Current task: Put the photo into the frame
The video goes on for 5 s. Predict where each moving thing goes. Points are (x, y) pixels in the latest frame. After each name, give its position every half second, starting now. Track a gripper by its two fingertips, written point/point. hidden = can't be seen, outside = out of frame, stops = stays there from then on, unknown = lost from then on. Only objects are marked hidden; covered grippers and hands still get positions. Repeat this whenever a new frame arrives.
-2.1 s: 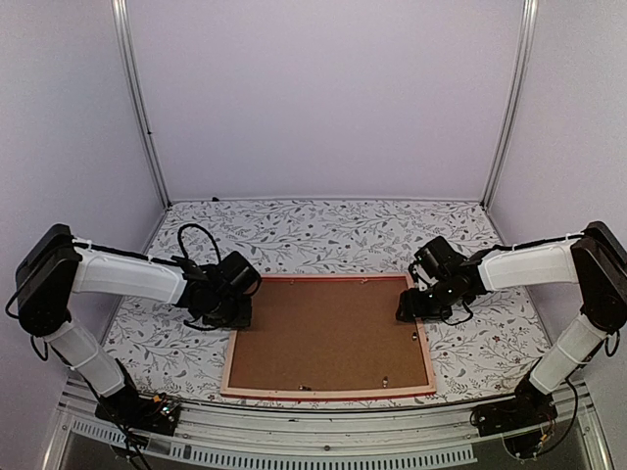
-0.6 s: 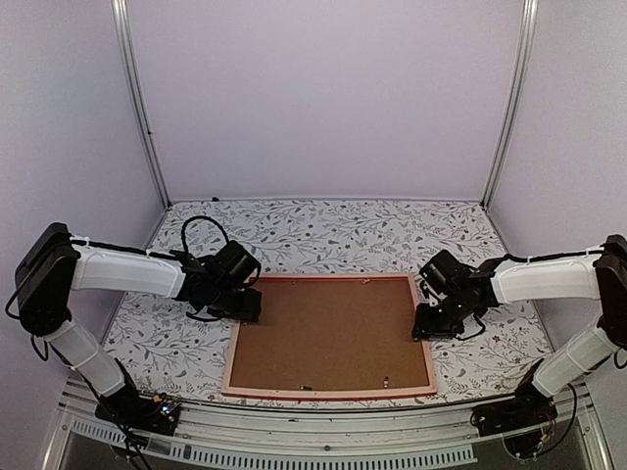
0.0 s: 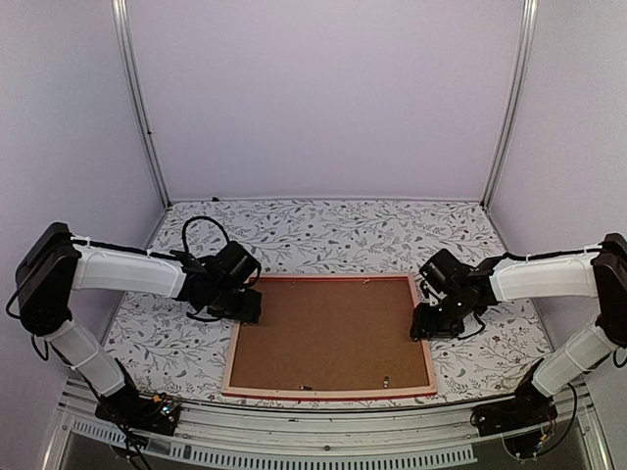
robot's left gripper: (235, 309)/(259, 312) (235, 310)/(259, 313) (236, 309)/(260, 312) (236, 310)/(260, 313) (236, 310)/(260, 313) (236, 310)/(261, 313) (237, 312)/(258, 314) (235, 316)/(255, 317) (235, 320)/(251, 319) (237, 324)/(247, 324) (237, 321)/(245, 321)
robot's right gripper: (412, 334)/(431, 334) (414, 330)/(431, 331) (418, 333)/(433, 334) (420, 334)/(433, 335) (423, 334)/(430, 334) (416, 328)/(434, 329) (413, 326)/(425, 326) (416, 322)/(424, 323) stops

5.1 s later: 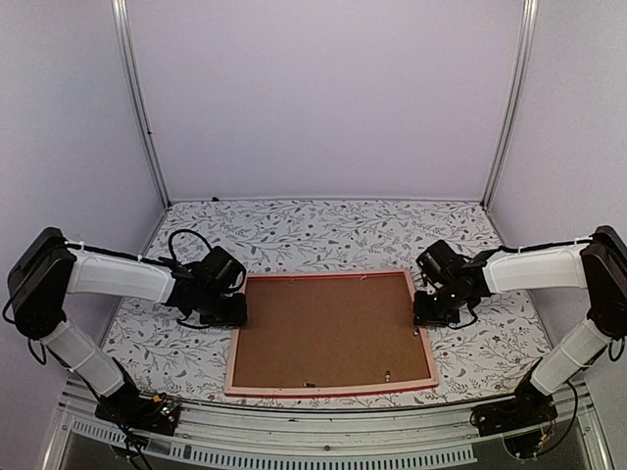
red wooden picture frame: (328, 330) (323, 327) (317, 323) (313, 322) (312, 321) (312, 321) (325, 324) (331, 322) (334, 308) (336, 292) (333, 286)
robot's left gripper: (236, 319)/(244, 319) (230, 304)/(238, 304) (224, 300)/(237, 300) (225, 297)/(232, 297) (222, 296)/(239, 295) (224, 294)/(246, 293) (242, 290)/(260, 291) (257, 267)/(278, 269) (234, 269)/(262, 270) (210, 315)/(240, 312) (230, 300)/(259, 294)
robot's right gripper: (414, 321)/(422, 322) (405, 324)/(413, 325) (401, 327)/(409, 328) (398, 328)/(406, 329) (395, 329)/(408, 331) (386, 296)/(418, 299) (375, 269)/(404, 263) (373, 283)/(396, 274) (370, 278)/(383, 272) (390, 268)/(400, 268) (387, 303)/(398, 305)

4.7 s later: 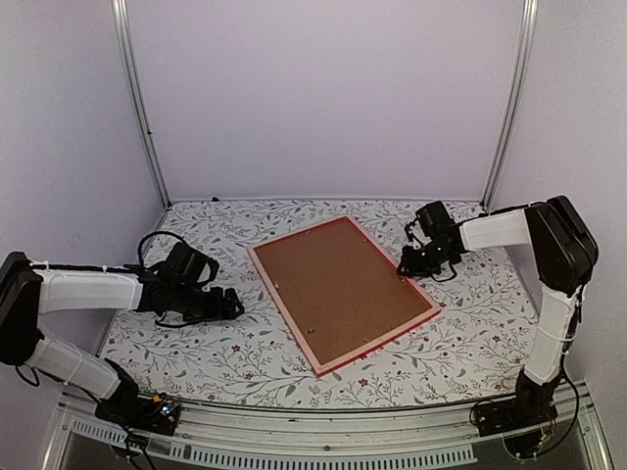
red wooden picture frame: (337, 287) (331, 286) (329, 286) (328, 291) (326, 305) (325, 311) stops
robot's left gripper: (214, 315)/(243, 311) (236, 290)/(265, 285) (252, 284)/(272, 284) (258, 298)/(268, 297) (239, 309)/(261, 310) (254, 290)/(273, 292) (256, 288)/(266, 289) (257, 287)/(265, 288) (252, 289)/(267, 289) stops
robot's right gripper: (400, 273)/(407, 274) (384, 307)/(399, 311) (388, 290)/(406, 293) (386, 290)/(394, 290) (387, 307)/(394, 307) stops

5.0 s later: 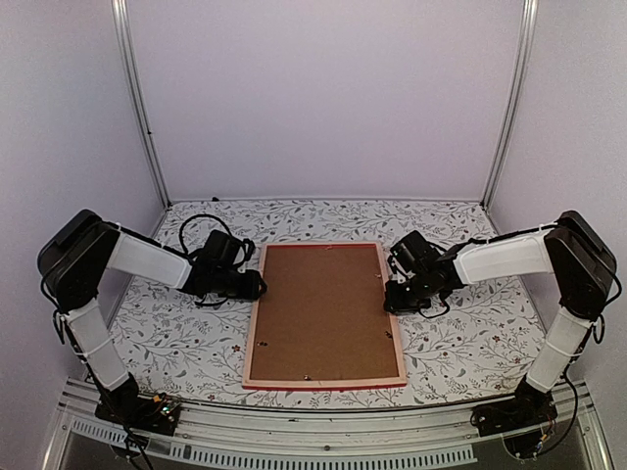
robot's left gripper: (252, 289)/(263, 290) (253, 288)/(261, 289) (247, 288)/(261, 289) (242, 290)/(260, 292) (239, 292)/(259, 293) (239, 293)/(257, 293) (244, 291)/(257, 293) (246, 290)/(257, 293) (241, 290)/(261, 294) (247, 291)/(259, 293) (251, 290)/(256, 290)

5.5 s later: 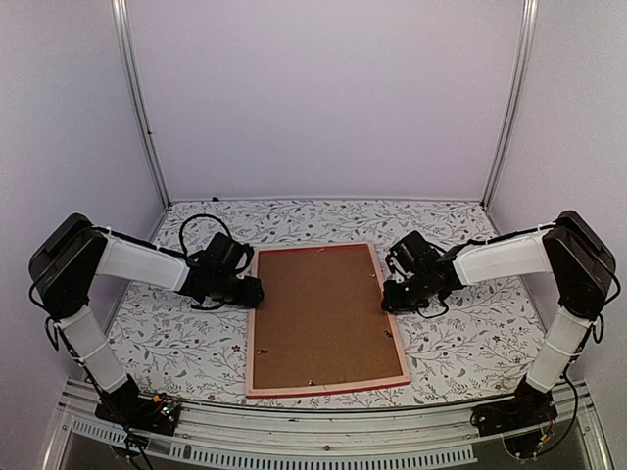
robot's left gripper: (243, 294)/(262, 296) (248, 293)/(259, 295) (246, 293)/(260, 294) (249, 295)/(263, 295) (255, 288)/(273, 289) (247, 289)/(264, 290) (248, 290)/(261, 290) (252, 285)/(258, 285) (250, 281)/(261, 282) (246, 282)/(264, 282) (252, 278)/(266, 279)
robot's right gripper: (383, 307)/(390, 307) (383, 307)/(390, 307) (382, 308)/(389, 308) (375, 322)/(385, 323) (369, 326)/(391, 326) (377, 317)/(400, 317) stops

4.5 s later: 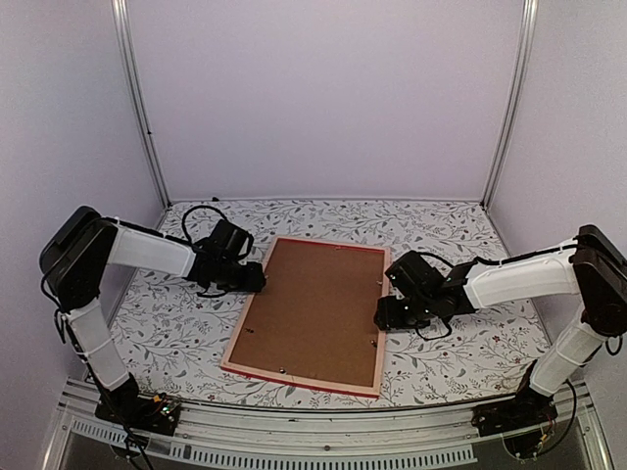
robot's left gripper: (246, 282)/(264, 282) (252, 278)/(266, 279) (256, 278)/(264, 278) (247, 286)/(262, 286) (247, 294)/(258, 295) (237, 316)/(265, 317) (227, 338)/(257, 343) (225, 340)/(255, 347) (237, 336)/(259, 340) (242, 335)/(256, 336) (243, 334)/(254, 334)

